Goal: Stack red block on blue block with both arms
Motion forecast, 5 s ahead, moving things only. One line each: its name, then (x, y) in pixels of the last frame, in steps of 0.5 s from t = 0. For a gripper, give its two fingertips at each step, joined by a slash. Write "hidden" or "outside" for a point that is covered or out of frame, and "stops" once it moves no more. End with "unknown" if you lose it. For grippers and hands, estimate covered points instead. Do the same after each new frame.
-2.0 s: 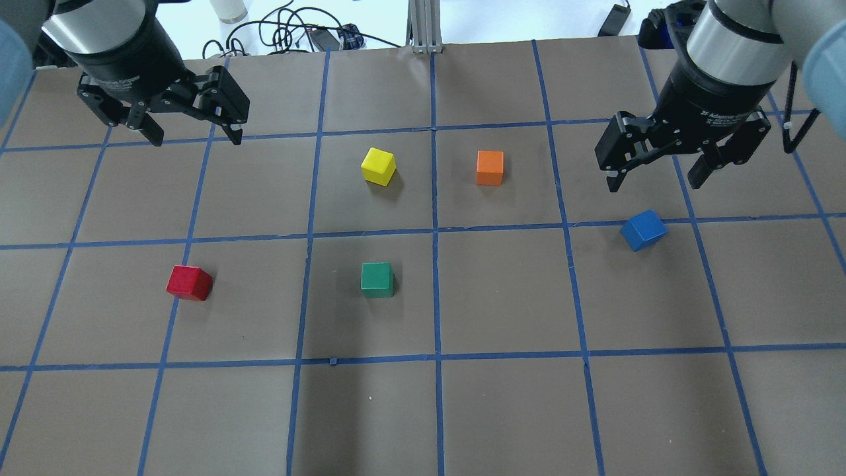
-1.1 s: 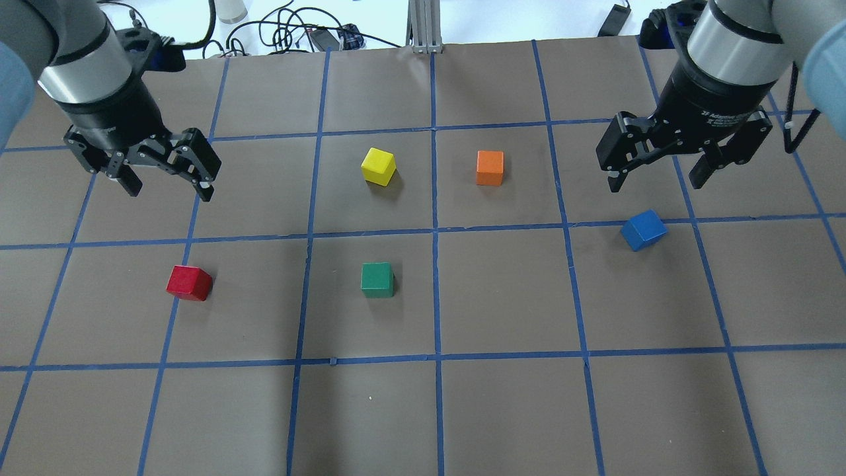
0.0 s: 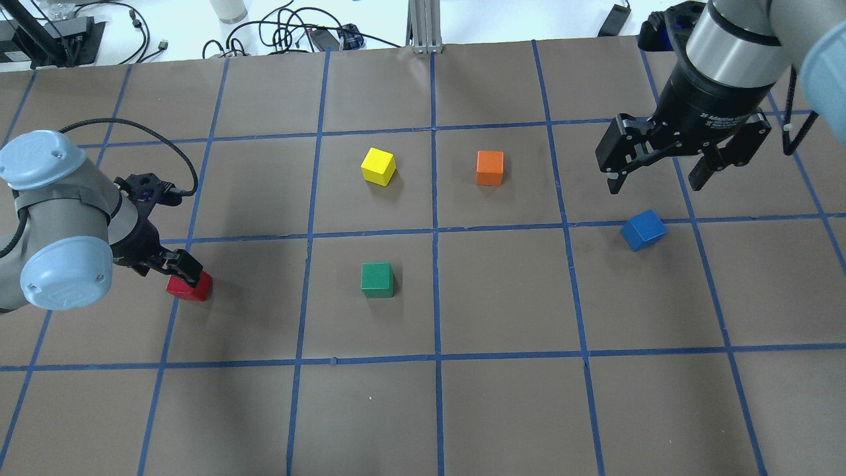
red block: (189, 283) (189, 283) (194, 281) (242, 256) (291, 232) (356, 211) (414, 210) (429, 219) stops
robot's left gripper: (149, 272)/(195, 282) (155, 283)/(200, 290) (170, 284)/(209, 290) (183, 277)/(208, 281) (252, 246)/(280, 247) (343, 212)/(371, 211) (400, 212)/(427, 211) (414, 220)/(441, 220) (392, 192)/(440, 192) (295, 168)/(349, 173) (226, 159)/(288, 165)
robot's right gripper: (615, 187)/(689, 184) (618, 186)/(694, 184) (617, 187)/(693, 184) (608, 189)/(682, 187) (608, 190)/(681, 188) (606, 190)/(677, 187) (604, 191)/(674, 188) (602, 190)/(672, 187) (600, 187)/(669, 184) (572, 164)/(635, 165) (483, 167)/(537, 170)

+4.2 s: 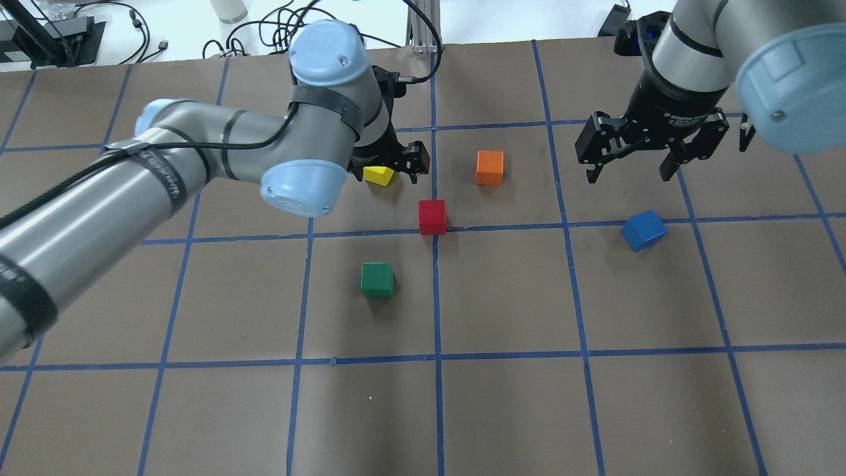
red block: (432, 217) (432, 217) (432, 217) (432, 217) (430, 212) (428, 207) (452, 192) (530, 163) (579, 179) (629, 194) (654, 206)
robot's left gripper: (362, 177)/(412, 179) (254, 163)/(311, 170) (210, 158)/(276, 164) (176, 170)/(244, 168) (181, 162)/(249, 161) (179, 138)/(248, 139) (179, 142)/(248, 144) (182, 150)/(250, 152) stops
robot's right gripper: (593, 177)/(661, 175) (537, 160)/(595, 162) (454, 178)/(505, 182) (423, 205)/(471, 206) (417, 220)/(463, 220) (414, 217)/(443, 219) (425, 192)/(453, 194) (528, 159)/(560, 161) (616, 184)/(648, 182) (646, 201)/(674, 194) (646, 209)/(673, 202)

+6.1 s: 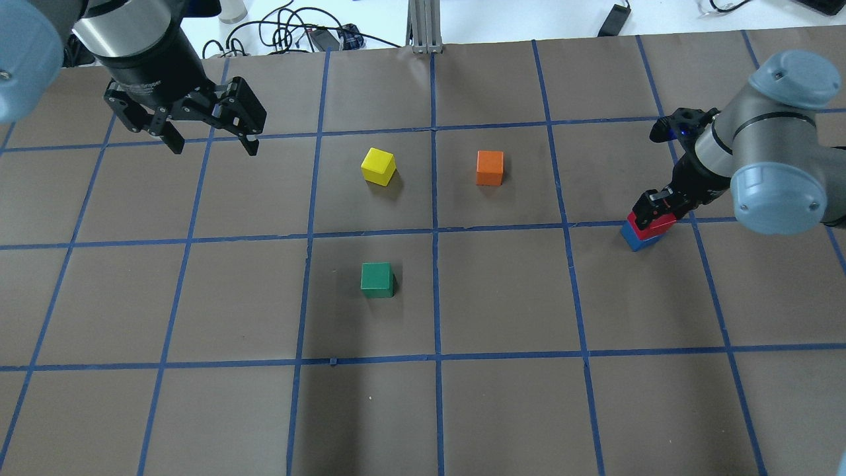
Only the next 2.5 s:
robot's right gripper: (642, 223)/(675, 214) (652, 210)/(698, 197) (679, 192)/(738, 185) (658, 186)/(728, 189) (605, 187)/(678, 192) (593, 190)/(666, 194)

